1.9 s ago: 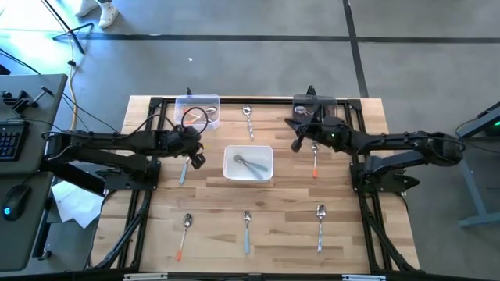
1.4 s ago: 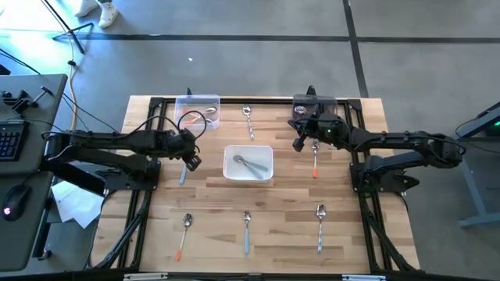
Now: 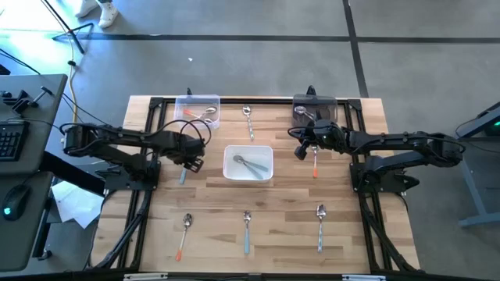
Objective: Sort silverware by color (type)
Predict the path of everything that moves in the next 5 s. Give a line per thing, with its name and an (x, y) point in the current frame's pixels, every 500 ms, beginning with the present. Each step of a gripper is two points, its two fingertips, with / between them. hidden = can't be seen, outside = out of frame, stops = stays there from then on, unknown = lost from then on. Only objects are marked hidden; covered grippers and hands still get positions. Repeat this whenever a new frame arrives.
blue-handled spoon: (186, 166) (186, 166) (186, 165) (198, 164) (217, 164) (236, 164) (244, 164) stops
robot's left gripper: (181, 158)/(189, 162) (182, 161)/(190, 165) (187, 165)/(187, 165) (201, 153)/(201, 153) (238, 145)/(238, 145) (252, 158)/(252, 158) (250, 161)/(251, 161) (250, 154)/(251, 158) (241, 150)/(243, 154) (227, 146)/(229, 148) (225, 140)/(226, 143)
robot's right gripper: (291, 133)/(291, 132) (291, 136)/(291, 136) (291, 137)/(291, 137) (289, 133)/(289, 133) (289, 132)/(289, 132) (290, 129)/(290, 129) (290, 129)/(290, 129) (291, 125)/(291, 125) (289, 127)/(289, 127) (295, 126)/(295, 126) (314, 145)/(320, 143)

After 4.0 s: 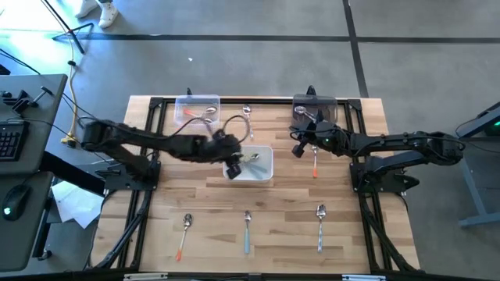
orange-handled spoon: (315, 160) (315, 160) (315, 160) (313, 158) (303, 150) (292, 142) (287, 136) (284, 132) (282, 131) (282, 135) (283, 138)
robot's left gripper: (241, 150)/(243, 154) (227, 146)/(229, 148) (225, 140)/(226, 143) (225, 140)/(226, 142) (225, 140)/(226, 143) (226, 143)/(227, 146) (229, 142)/(230, 144) (236, 139)/(236, 142) (269, 138)/(271, 146) (278, 131)/(280, 142) (282, 135)/(283, 142)
robot's right gripper: (289, 127)/(289, 127) (295, 126)/(295, 126) (314, 145)/(320, 143) (313, 156)/(319, 155) (311, 154)/(311, 154) (293, 141)/(293, 141) (281, 130)/(281, 130) (279, 128)/(279, 128) (280, 129)/(280, 129) (280, 135)/(280, 135) (280, 138)/(280, 138)

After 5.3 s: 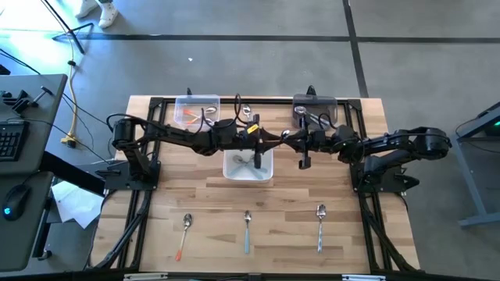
orange-handled spoon: (283, 140) (283, 139) (282, 139) (273, 134) (227, 114) (203, 104) (199, 106) (199, 110) stops
robot's left gripper: (283, 138)/(283, 141) (283, 141)/(283, 144) (287, 142)/(287, 145) (283, 143)/(283, 143) (239, 128)/(239, 128) (196, 102)/(197, 102) (195, 112)/(195, 112) (196, 116)/(196, 117) (192, 112)/(194, 116) (194, 91)/(195, 93) (217, 110)/(218, 111)
robot's right gripper: (280, 140)/(280, 140) (280, 140)/(280, 140) (280, 140)/(280, 140) (281, 136)/(281, 132) (280, 135)/(281, 128) (280, 136)/(281, 128) (280, 136)/(281, 129) (280, 136)/(281, 129) (279, 136)/(280, 129) (276, 133)/(277, 128) (275, 145)/(275, 145)

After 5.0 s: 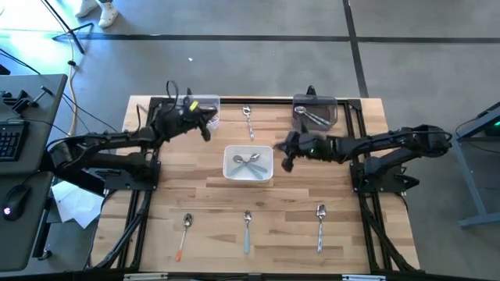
silver spoon: (320, 228) (320, 228) (320, 228) (320, 228) (320, 228) (303, 217) (271, 194) (252, 179) stops
robot's left gripper: (217, 110)/(218, 111) (219, 123)/(219, 123) (220, 125)/(220, 126) (220, 125)/(220, 125) (220, 122)/(221, 123) (221, 124)/(222, 125) (223, 137)/(223, 138) (225, 165)/(223, 168) (249, 183)/(240, 189) (254, 189)/(245, 195) (252, 191)/(251, 192)
robot's right gripper: (275, 145)/(275, 145) (301, 197)/(304, 194) (314, 223)/(323, 221) (317, 224)/(322, 224) (319, 224)/(325, 223) (303, 217)/(303, 217) (255, 187)/(255, 187) (246, 176)/(246, 176) (250, 181)/(250, 181) stops

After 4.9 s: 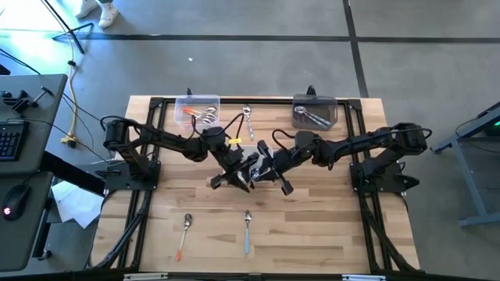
silver spoon: (252, 180) (255, 165) (260, 139) (260, 131) (262, 131) (268, 128) (284, 120) (304, 117) (312, 117) stops
robot's left gripper: (254, 190)/(250, 193) (259, 182)/(258, 183) (267, 145)/(267, 146) (265, 129)/(265, 129) (266, 131)/(266, 132) (266, 130)/(267, 132) (262, 134)/(264, 139) (247, 132)/(247, 135) (246, 131)/(246, 134) (246, 133)/(247, 135) (246, 138)/(246, 140)
robot's right gripper: (251, 180)/(251, 180) (248, 170)/(246, 163) (274, 139)/(278, 128) (264, 128)/(274, 122) (258, 122)/(264, 118) (261, 120)/(261, 120) (291, 107)/(291, 107) (308, 103)/(308, 103) (309, 110)/(309, 110) (310, 110)/(312, 106) (298, 105)/(298, 105)

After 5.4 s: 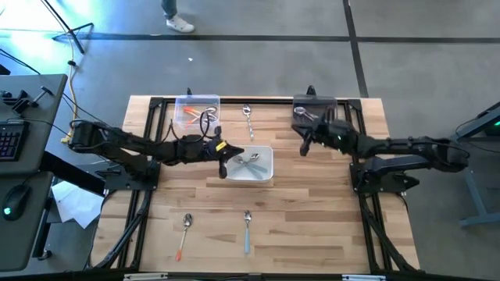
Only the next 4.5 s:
orange-handled spoon: (184, 237) (184, 237) (184, 237) (184, 237) (184, 237) (184, 237) (188, 228) (206, 203) (237, 169) (247, 132)
robot's left gripper: (245, 151)/(245, 151) (214, 154)/(214, 154) (201, 166)/(202, 167) (186, 183)/(187, 185) (188, 221)/(190, 222) (182, 235)/(187, 238) (180, 230)/(180, 230) (202, 202)/(202, 202) (237, 172)/(237, 172) (247, 133)/(247, 133)
robot's right gripper: (291, 125)/(291, 125) (293, 128)/(293, 128) (294, 124)/(294, 124) (298, 116)/(298, 116) (301, 109)/(301, 109) (299, 109)/(299, 109) (299, 109)/(299, 109) (298, 111)/(298, 111) (288, 128)/(288, 128) (268, 125)/(271, 118)

